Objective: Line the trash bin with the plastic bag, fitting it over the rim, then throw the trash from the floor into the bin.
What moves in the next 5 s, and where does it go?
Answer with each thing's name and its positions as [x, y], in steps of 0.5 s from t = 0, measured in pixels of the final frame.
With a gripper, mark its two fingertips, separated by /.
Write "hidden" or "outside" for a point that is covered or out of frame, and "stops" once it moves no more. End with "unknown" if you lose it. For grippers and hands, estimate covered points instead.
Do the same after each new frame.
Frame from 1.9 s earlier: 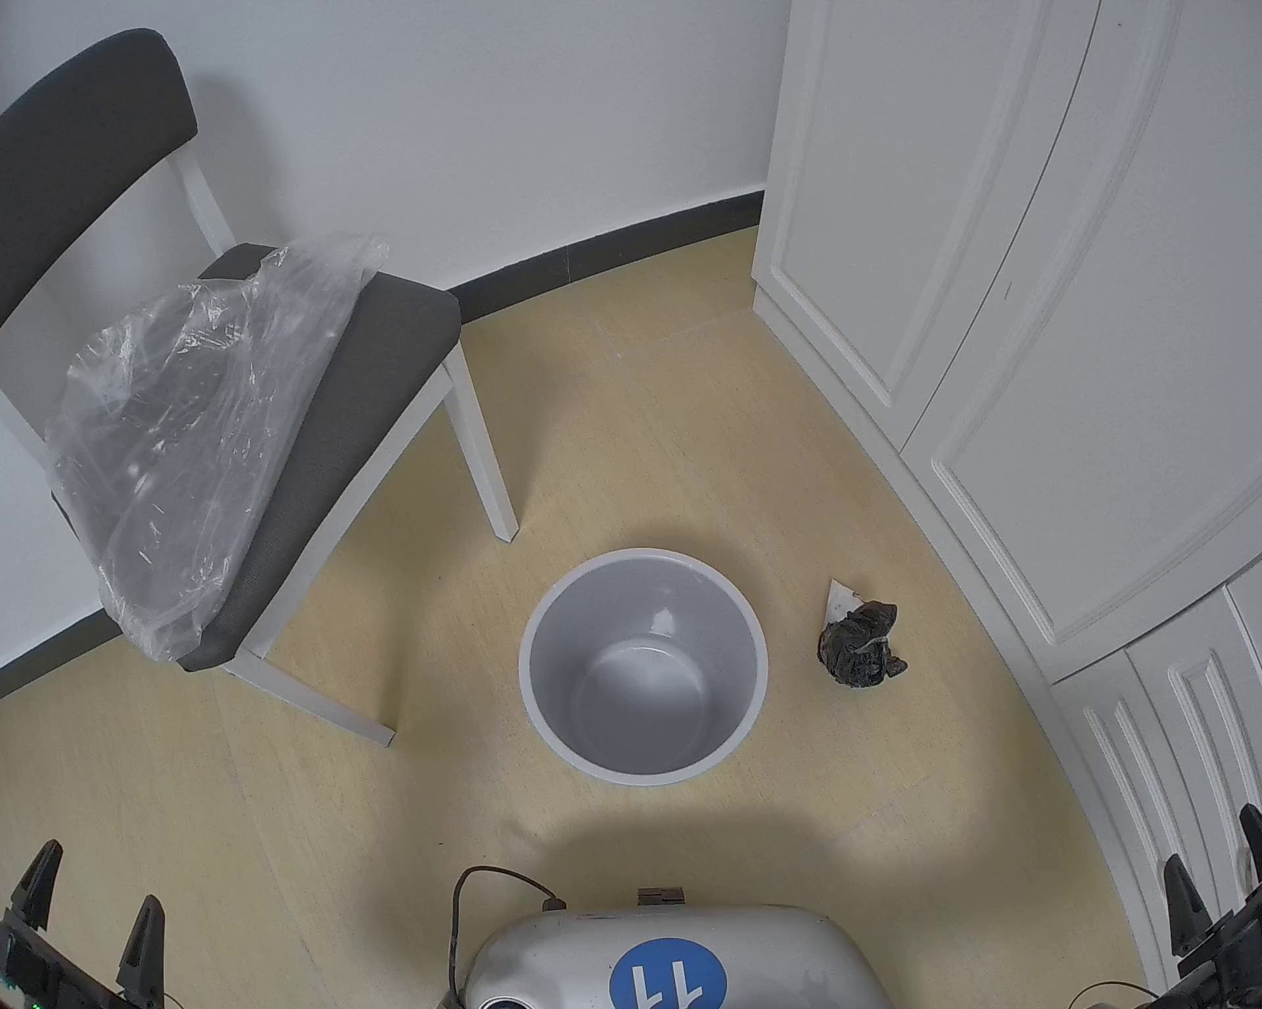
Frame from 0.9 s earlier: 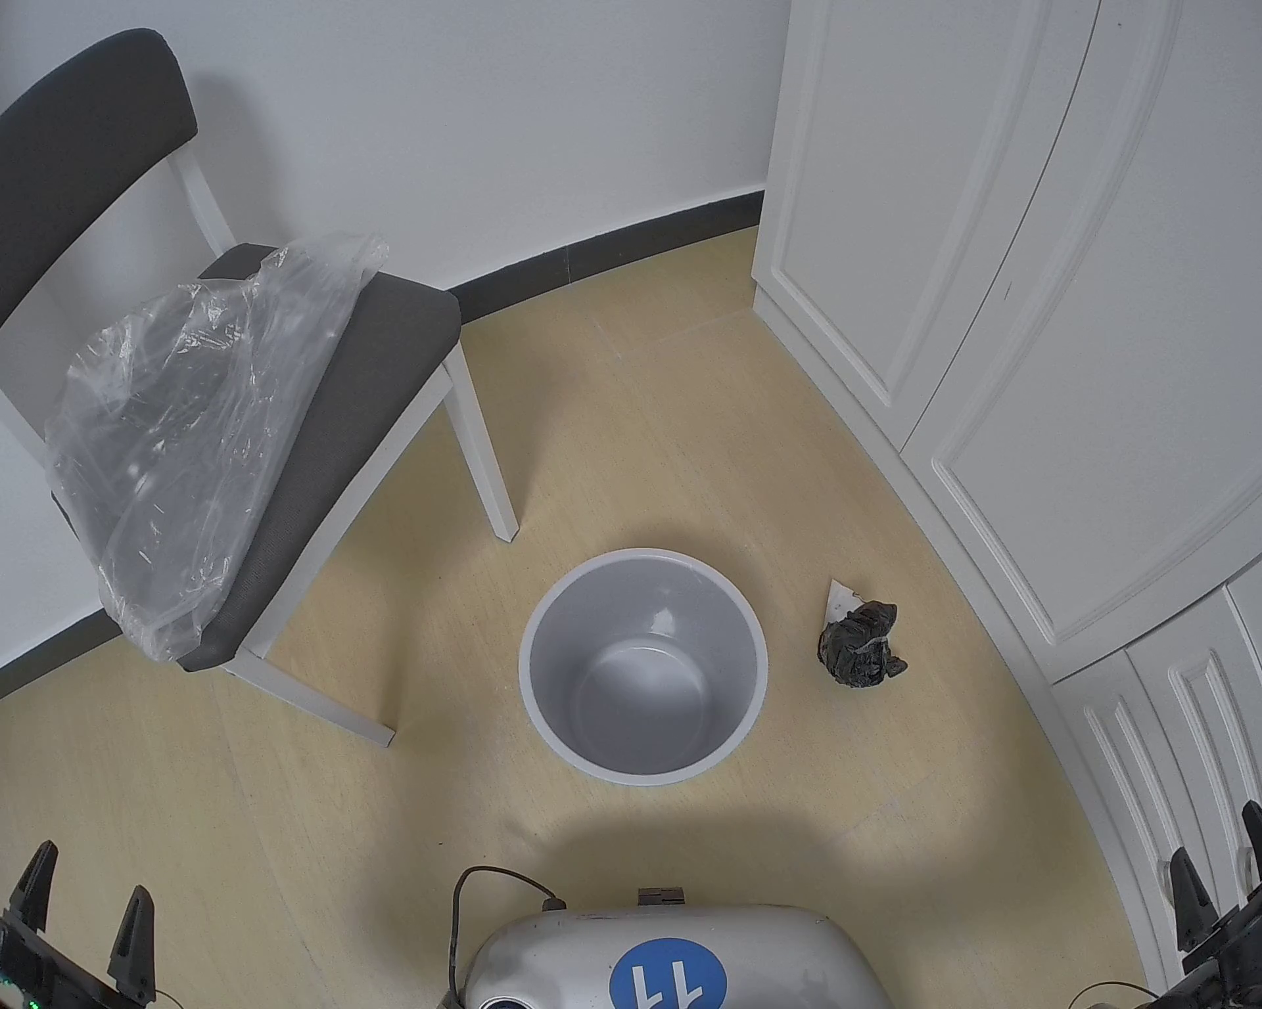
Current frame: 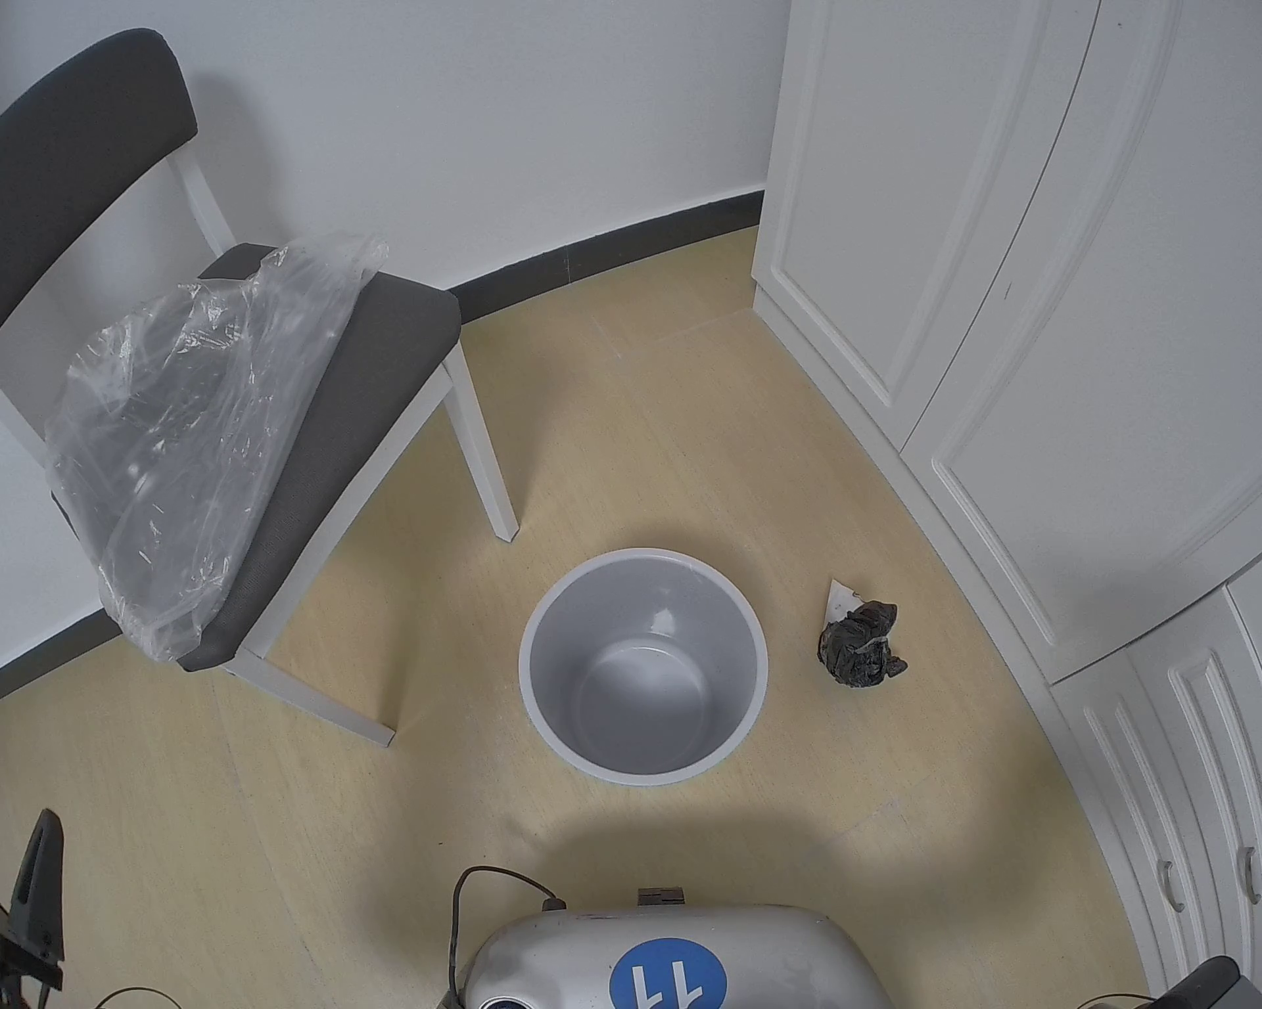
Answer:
robot's left gripper: outside/[51, 806] outside/[96, 650] [64, 443]/[164, 530] [116, 488]/[209, 578] [71, 527]/[156, 609] [39, 533]/[123, 608] [88, 495]/[174, 577] [122, 462]/[207, 536] [80, 435]/[161, 498] [72, 456]/[153, 520] [56, 444]/[135, 500]
robot's right gripper: outside [1237, 408]/outside [1178, 393]/[1242, 436] [1172, 401]/[1237, 441] [1171, 404]/[1236, 444] [1171, 404]/[1237, 443] [1173, 401]/[1238, 441] [1176, 398]/[1241, 439] [1180, 394]/[1244, 436] stops

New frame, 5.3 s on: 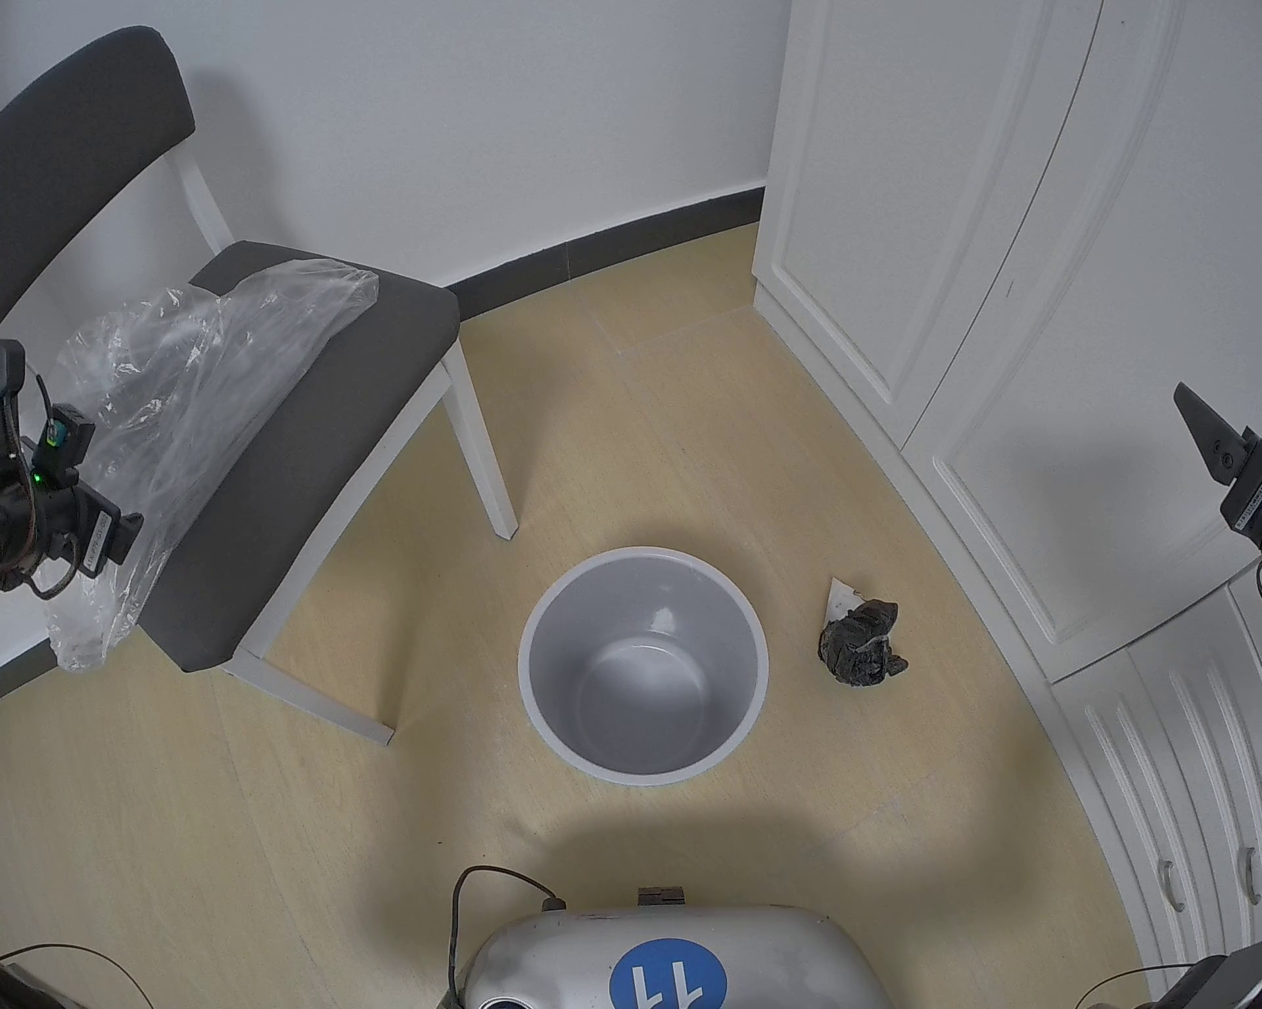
clear plastic bag: [177, 432] [177, 435] [177, 435] [179, 434] [182, 432] [183, 432] [183, 432] [196, 426] [234, 437] [297, 471] [369, 489]
robot's left gripper: [57, 465]/[135, 522] [65, 479]/[144, 536] [70, 460]/[148, 522] [84, 463]/[165, 525] [92, 439]/[171, 499] [98, 432]/[176, 489] [138, 459]/[142, 462] [172, 447]/[177, 450] [263, 443]/[269, 443] [386, 434]/[393, 434] [473, 400]/[482, 400]
robot's right gripper: [1183, 390]/[1247, 432] [1185, 389]/[1248, 432] [1189, 386]/[1251, 430] [1193, 384]/[1254, 428] [1190, 388]/[1252, 431] [1188, 390]/[1251, 433] [1187, 388]/[1250, 431] [1143, 408]/[1214, 435] [1056, 449]/[1136, 465] [969, 534]/[1057, 529] [884, 597]/[979, 582]

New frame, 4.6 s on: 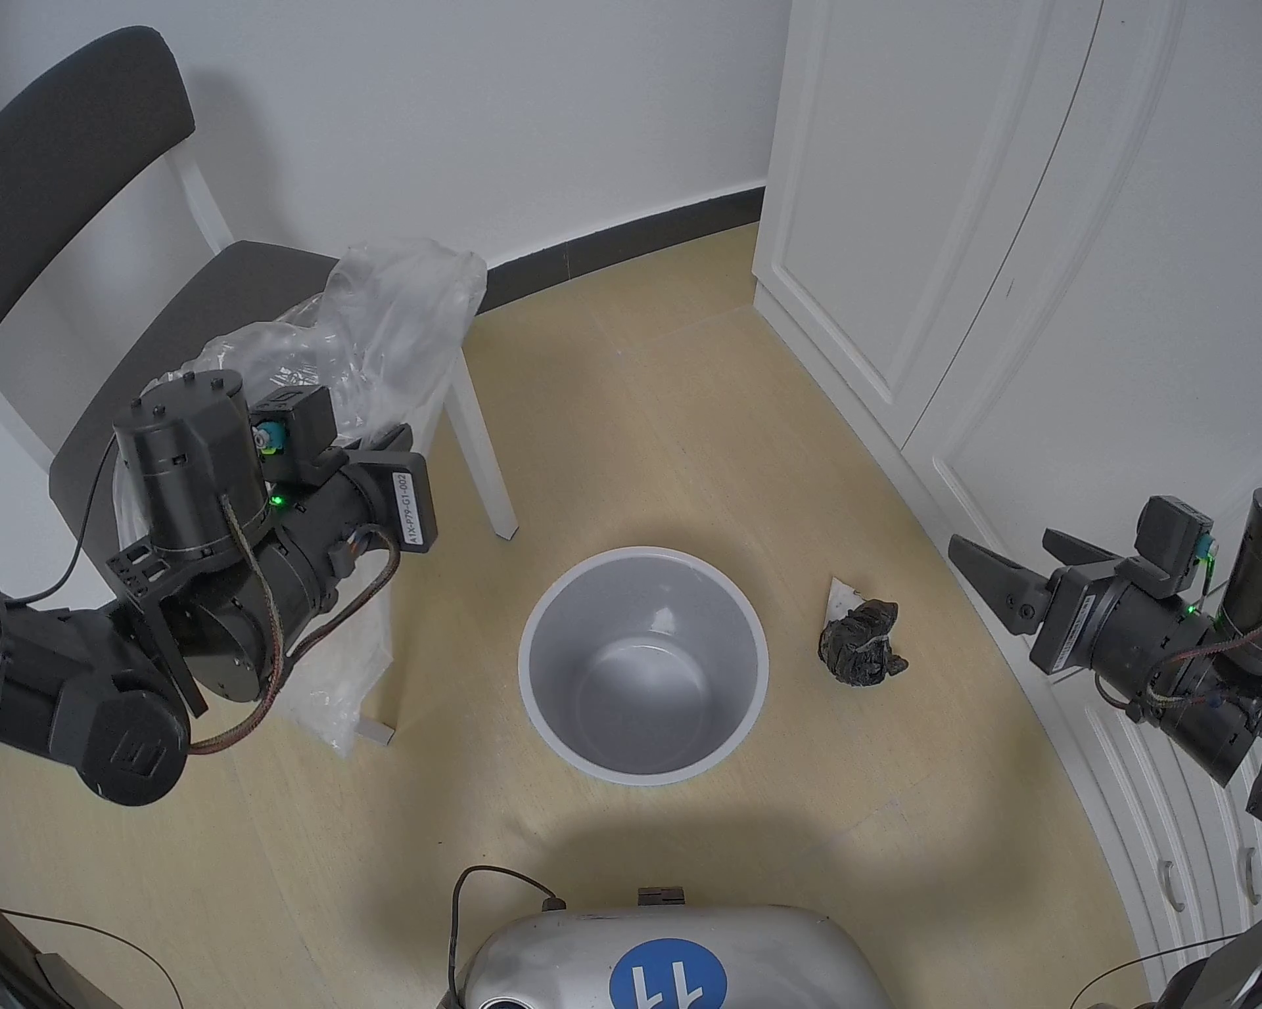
clear plastic bag: [310, 479] [384, 491] [458, 504] [505, 517] [544, 529] [584, 542] [594, 549] [596, 552] [604, 555] [621, 560] [698, 583]
robot's left gripper: [403, 432]/[410, 432] [479, 384]/[488, 384] [479, 340]/[488, 339] [444, 291]/[453, 288] [481, 287]/[492, 284] [513, 313]/[525, 311] [518, 326]/[530, 324] [512, 326]/[524, 325] [517, 329]/[529, 327] [529, 350]/[541, 349] [545, 577]/[555, 581]
robot's right gripper: [956, 544]/[1045, 537] [864, 615]/[961, 598] [794, 694]/[898, 668] [678, 633]/[781, 639] [602, 722]/[705, 717] [605, 708]/[707, 711] [624, 698]/[733, 688] [654, 688]/[762, 676] [650, 698]/[758, 683] [716, 675]/[722, 674] [843, 584]/[848, 583]

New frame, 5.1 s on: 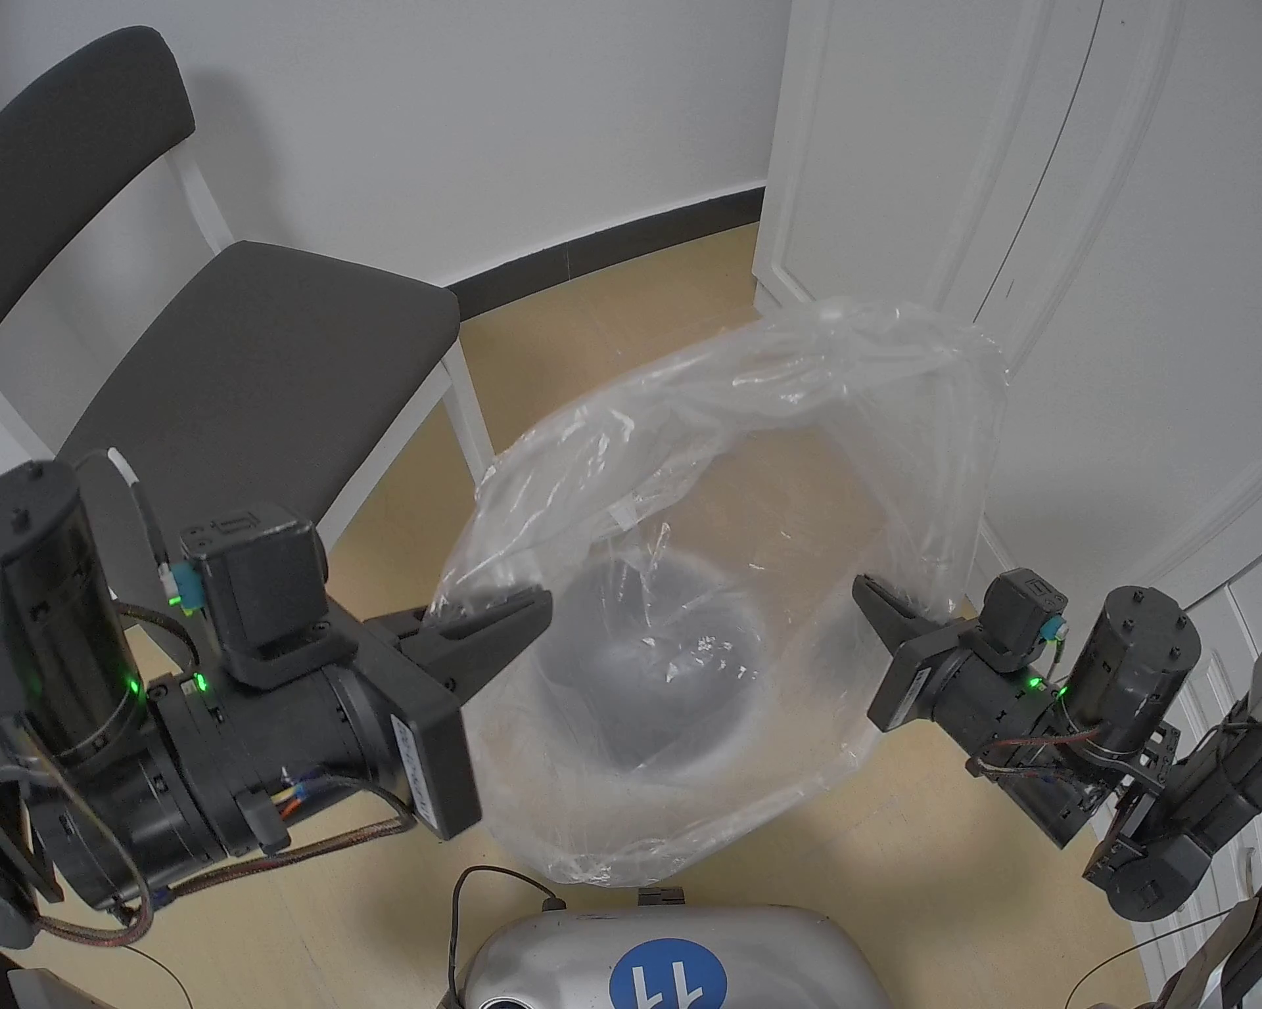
clear plastic bag: [714, 587] [716, 656] [696, 627] [710, 621] [700, 641] [700, 638] [716, 528] [734, 554] [711, 590] [700, 591] [698, 568]
robot's left gripper: [538, 600]/[547, 605] [487, 625]/[495, 630] [387, 536]/[394, 539] [377, 536]/[384, 538] [367, 541]/[373, 543] [368, 507]/[375, 509] [412, 420]/[419, 421] [509, 453]/[516, 455] [528, 505]/[536, 508] [374, 468]/[381, 471] [351, 446]/[358, 449]
robot's right gripper: [861, 587]/[867, 586] [921, 647]/[926, 644] [981, 648]/[985, 644] [999, 657]/[1004, 653] [1001, 679]/[1005, 676] [1006, 672]/[1011, 669] [1010, 571]/[1015, 568] [939, 651]/[943, 647] [919, 663]/[924, 659] [995, 640]/[999, 636] [1011, 627]/[1016, 623]

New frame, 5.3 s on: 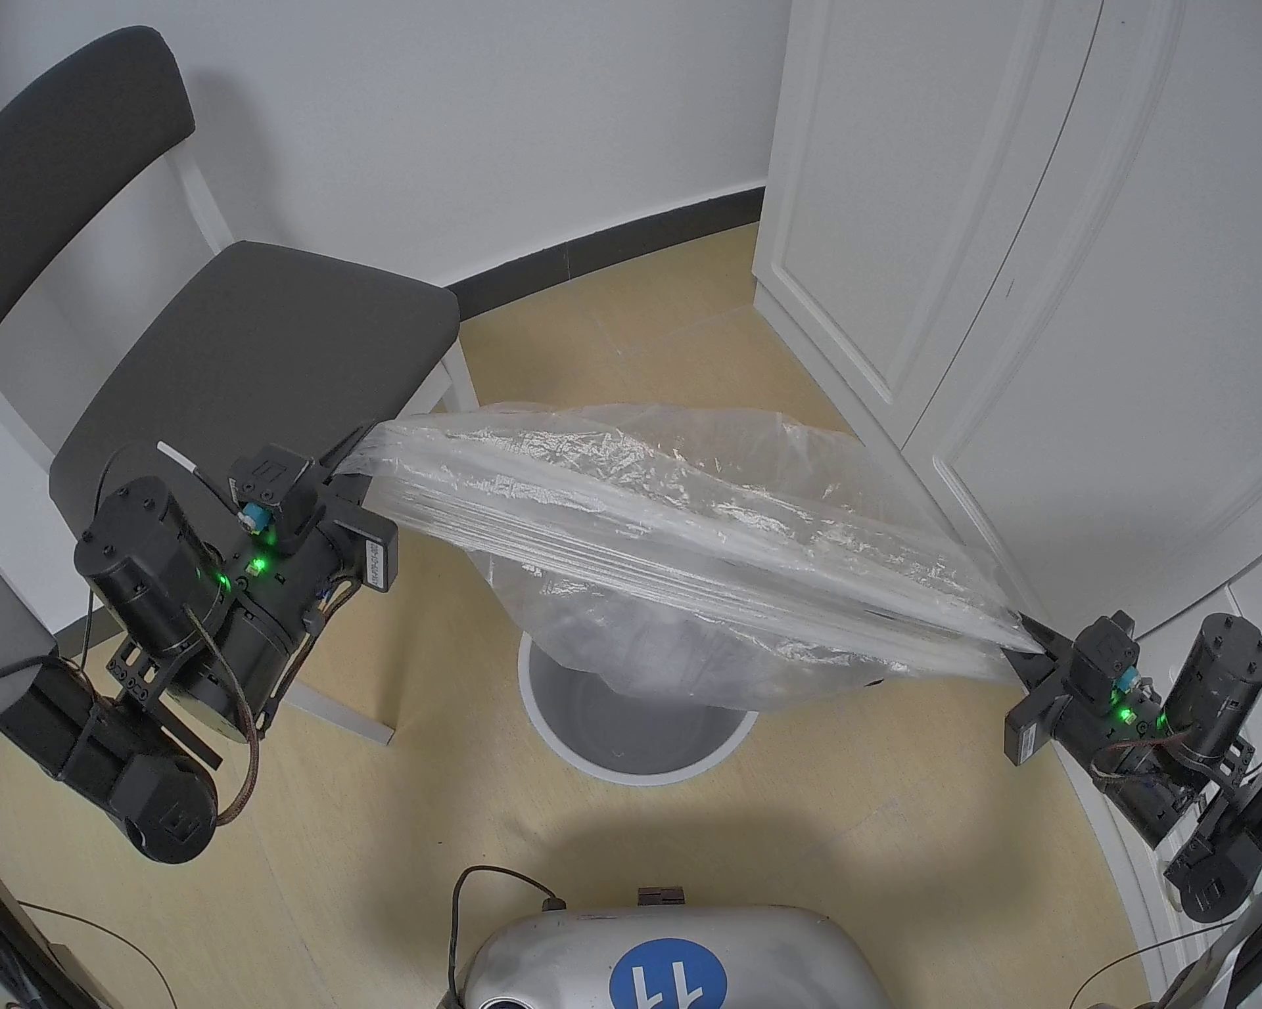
clear plastic bag: [696, 554] [707, 544] [680, 594] [668, 637] [679, 647] [659, 656] [658, 657] [657, 658] [658, 657] [662, 650] [688, 648]
robot's left gripper: [368, 429]/[375, 431] [491, 407]/[499, 411] [628, 495]/[637, 501] [641, 545]/[648, 548] [652, 548]/[658, 550] [586, 550]/[591, 552] [514, 529]/[519, 531] [441, 549]/[446, 551] [444, 560]/[449, 562] [504, 516]/[510, 516] [562, 511]/[567, 510]
robot's right gripper: [998, 621]/[1003, 617] [923, 549]/[928, 544] [783, 622]/[788, 616] [761, 646]/[765, 642] [769, 655]/[773, 652] [747, 698]/[751, 695] [789, 747]/[792, 742] [848, 727]/[851, 723] [845, 708]/[848, 704] [824, 687]/[827, 684] [839, 659]/[842, 656]

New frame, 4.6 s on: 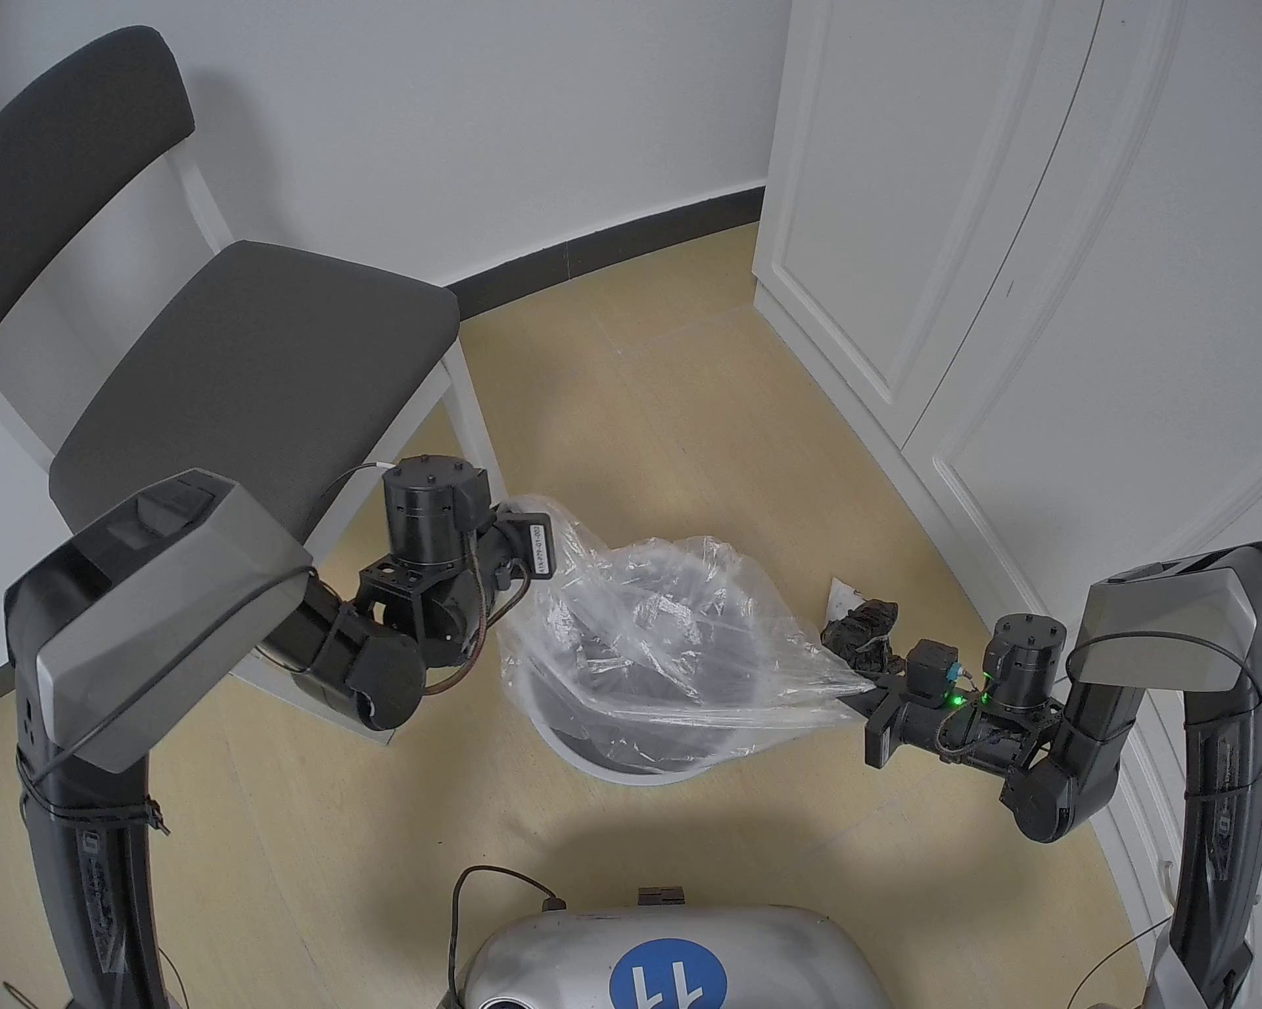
clear plastic bag: [663, 648] [694, 648] [708, 653] [699, 667] [687, 680] [678, 694] [672, 709] [663, 725] [651, 734] [651, 733] [653, 674]
robot's left gripper: [515, 505]/[520, 505] [571, 521]/[577, 520] [610, 547]/[615, 546] [576, 575]/[581, 576] [505, 619]/[510, 621] [460, 623]/[465, 624] [443, 652]/[448, 654] [436, 683]/[441, 686] [408, 682]/[412, 686] [425, 685]/[429, 688] [423, 588]/[427, 589]
robot's right gripper: [826, 679]/[829, 676] [841, 656]/[844, 653] [859, 643]/[862, 641] [836, 696]/[839, 693] [839, 753]/[841, 748] [853, 774]/[856, 769] [851, 801]/[854, 796] [837, 837]/[838, 832] [833, 843]/[835, 838] [827, 841]/[829, 836] [833, 751]/[835, 746]

